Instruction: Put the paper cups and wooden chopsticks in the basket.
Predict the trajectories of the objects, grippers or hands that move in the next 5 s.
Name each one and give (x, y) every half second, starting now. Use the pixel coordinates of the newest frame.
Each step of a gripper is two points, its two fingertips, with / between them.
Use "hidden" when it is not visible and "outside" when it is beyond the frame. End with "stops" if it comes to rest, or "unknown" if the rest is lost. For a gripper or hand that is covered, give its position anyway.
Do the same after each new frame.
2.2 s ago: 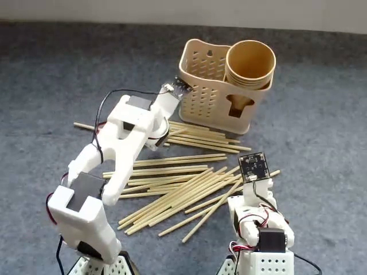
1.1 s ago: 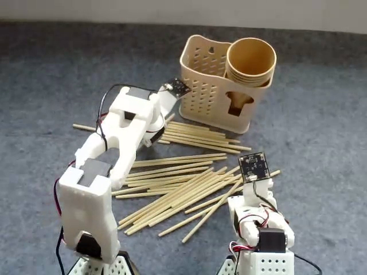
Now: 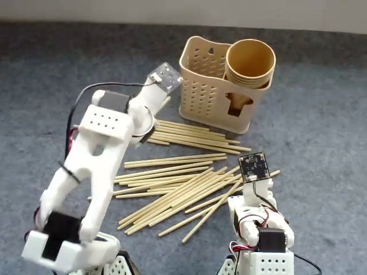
wooden chopstick: (134, 137) (127, 104) (163, 39) (200, 25) (210, 36) (208, 57) (205, 65) (200, 65) stops
left gripper: (131, 136)/(135, 139) (128, 96)/(134, 99) (161, 26)/(168, 29) (197, 15)/(204, 16) (206, 21)/(215, 23) (202, 31)/(213, 36) (177, 63)/(189, 71) (139, 109)/(150, 120) (124, 128)/(132, 141) (124, 131)/(129, 145) (124, 131)/(127, 146)

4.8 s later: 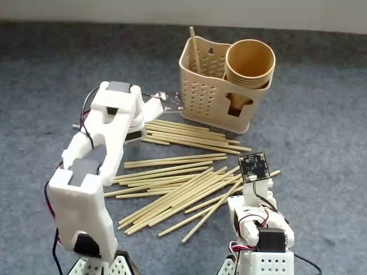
wooden chopstick: (121, 135) (121, 134) (114, 144) (105, 155) (98, 157) (97, 154) (119, 145) (147, 99) (174, 54) (195, 23) (192, 53)
wooden chopstick: (191, 144) (191, 144) (190, 145) (188, 150) stops
left gripper: (124, 132)/(127, 147) (124, 132)/(127, 145) (123, 140)/(125, 149) (120, 150)/(122, 156) (114, 150)/(116, 156) (111, 145)/(114, 149) (125, 129)/(130, 133) (146, 83)/(152, 85) (168, 37)/(175, 38) (186, 7)/(194, 8) (189, 34)/(200, 37)

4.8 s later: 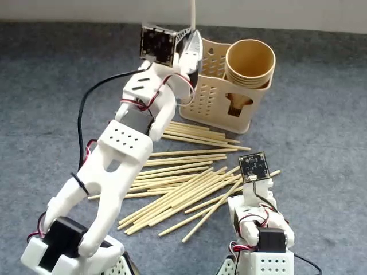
wooden chopstick: (193, 39) (191, 74) (189, 78) (189, 79) (188, 79) (187, 77) (187, 77) (187, 77) (187, 76) (187, 76) (188, 72)
wooden chopstick: (188, 152) (188, 152) (188, 152) (188, 152) (188, 152) (188, 152) (188, 152) (188, 152) (185, 149) (182, 144) (165, 144)
left gripper: (190, 28)/(197, 30) (188, 44)/(205, 48) (186, 45)/(204, 49) (177, 46)/(196, 50) (161, 78)/(181, 85) (147, 124)/(161, 135) (141, 151)/(151, 165) (141, 150)/(149, 165) (141, 149)/(147, 161) (141, 151)/(145, 159) (125, 157)/(128, 163)

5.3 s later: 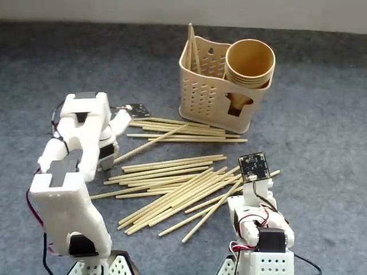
wooden chopstick: (144, 147) (142, 155) (142, 155) (142, 155) (142, 155) (142, 155) (142, 154) (143, 153) (137, 156) (134, 127) (156, 61)
left gripper: (103, 164)/(106, 170) (99, 167)/(103, 176) (108, 161)/(113, 172) (117, 155)/(123, 167) (124, 151)/(131, 164) (124, 150)/(132, 162) (128, 144)/(136, 155) (135, 150)/(141, 158) (135, 154)/(139, 159) (132, 124)/(137, 127) (155, 56)/(162, 57)

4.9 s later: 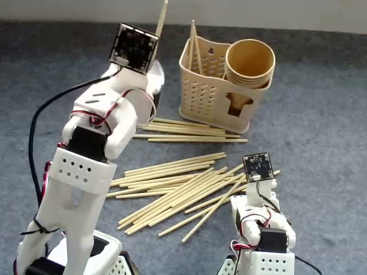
wooden chopstick: (152, 64) (174, 50) (196, 36) (201, 43) (194, 64) (193, 68) stops
left gripper: (150, 59)/(157, 61) (172, 43)/(179, 44) (194, 27)/(202, 28) (192, 43)/(202, 46) (174, 80)/(189, 85) (157, 125)/(170, 134) (151, 145)/(163, 154) (155, 151)/(166, 162) (163, 154)/(172, 165) (169, 156)/(177, 166) (171, 156)/(178, 167)

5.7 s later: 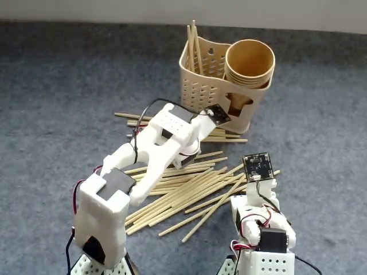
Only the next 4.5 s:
wooden chopstick: (173, 162) (169, 166) (169, 167) (157, 160) (160, 122) (183, 55) (198, 31) (196, 60) (193, 71) (190, 76)
left gripper: (173, 158)/(179, 168) (172, 162)/(177, 169) (169, 164)/(173, 169) (159, 155)/(163, 159) (161, 114)/(166, 118) (181, 45)/(188, 48) (196, 25)/(202, 27) (193, 38)/(207, 41) (179, 74)/(195, 79) (163, 115)/(178, 123)

